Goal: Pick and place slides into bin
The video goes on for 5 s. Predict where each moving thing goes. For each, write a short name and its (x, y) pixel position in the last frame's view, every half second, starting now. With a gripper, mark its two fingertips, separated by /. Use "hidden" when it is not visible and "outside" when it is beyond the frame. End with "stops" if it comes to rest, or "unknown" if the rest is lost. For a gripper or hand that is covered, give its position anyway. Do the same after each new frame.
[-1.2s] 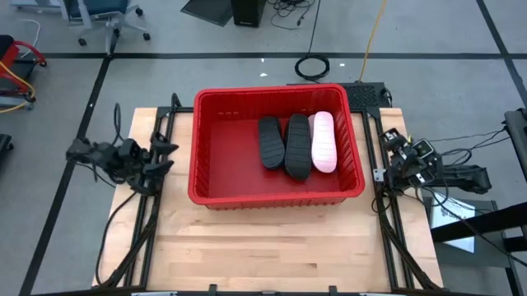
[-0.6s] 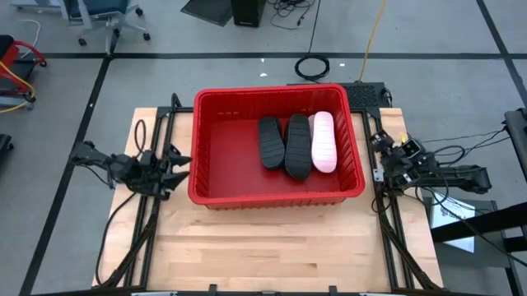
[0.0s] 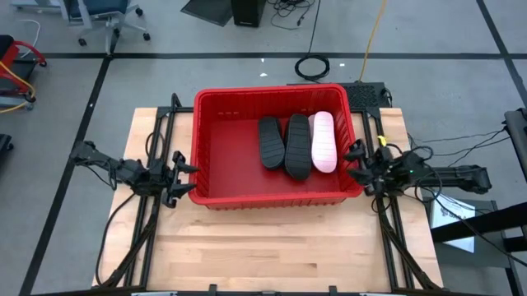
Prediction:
robot's right gripper: (347, 170)/(342, 159) (335, 175)/(331, 165) (341, 172)/(337, 161) stops

